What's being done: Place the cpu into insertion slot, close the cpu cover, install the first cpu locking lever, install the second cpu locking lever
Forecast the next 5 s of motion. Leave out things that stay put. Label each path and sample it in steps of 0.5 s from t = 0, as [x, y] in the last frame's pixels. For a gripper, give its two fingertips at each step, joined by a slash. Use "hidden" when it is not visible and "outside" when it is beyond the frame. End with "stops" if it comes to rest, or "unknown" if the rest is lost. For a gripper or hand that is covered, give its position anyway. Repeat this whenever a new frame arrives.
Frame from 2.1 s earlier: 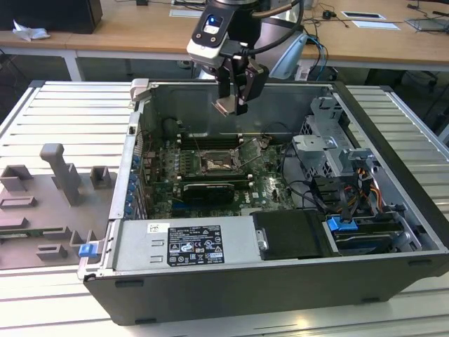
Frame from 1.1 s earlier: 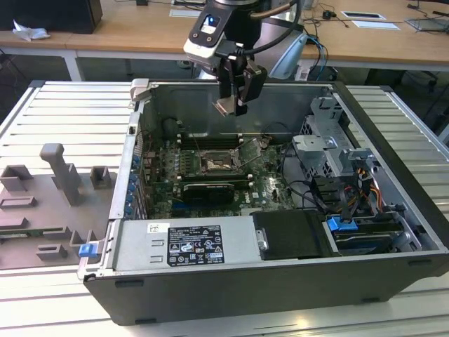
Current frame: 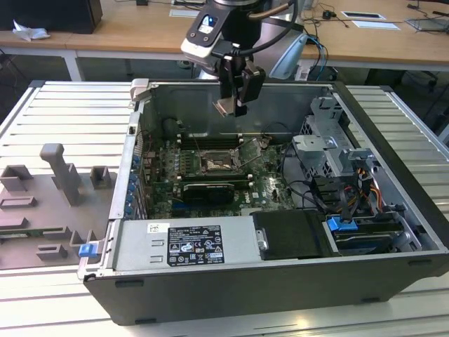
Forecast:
square silver CPU chip: [229, 107] [229, 107] [229, 108] [229, 109] [230, 110] [230, 112] [230, 114] [228, 118] [227, 124] [226, 130] [226, 136]
gripper: [239, 116]/[227, 102] [239, 117]/[228, 103] [238, 118]/[228, 103] [238, 119]/[229, 105] [237, 121]/[231, 106] [236, 122]/[232, 107] [236, 126]/[231, 111] [233, 130]/[229, 115] [232, 136]/[229, 121] [232, 141]/[228, 127] [231, 147]/[227, 132]

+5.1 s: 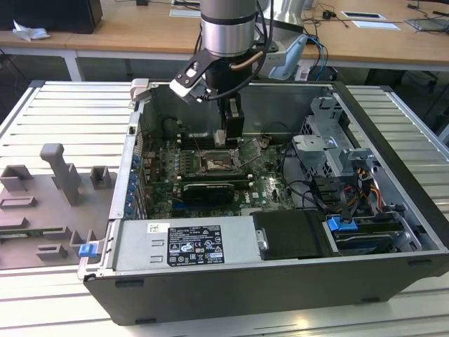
square silver CPU chip: [226, 138] [225, 143] [223, 146] [222, 150] [221, 151] [220, 153] [220, 154] [219, 156] stops
gripper: [231, 148]/[227, 133] [230, 153]/[227, 138] [229, 158]/[225, 144] [226, 162]/[223, 147] [224, 163]/[221, 148] [224, 161]/[221, 147] [222, 165]/[219, 150] [221, 166]/[218, 152] [221, 168]/[219, 153] stops

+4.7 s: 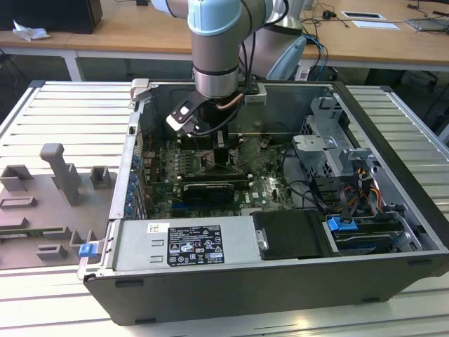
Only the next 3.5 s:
gripper: [221, 169]/[219, 155] [221, 171]/[219, 157] [220, 172]/[219, 157] [221, 172]/[219, 157] [221, 171]/[219, 155] [221, 168]/[219, 151] [221, 163]/[220, 155] [220, 159]/[220, 159]

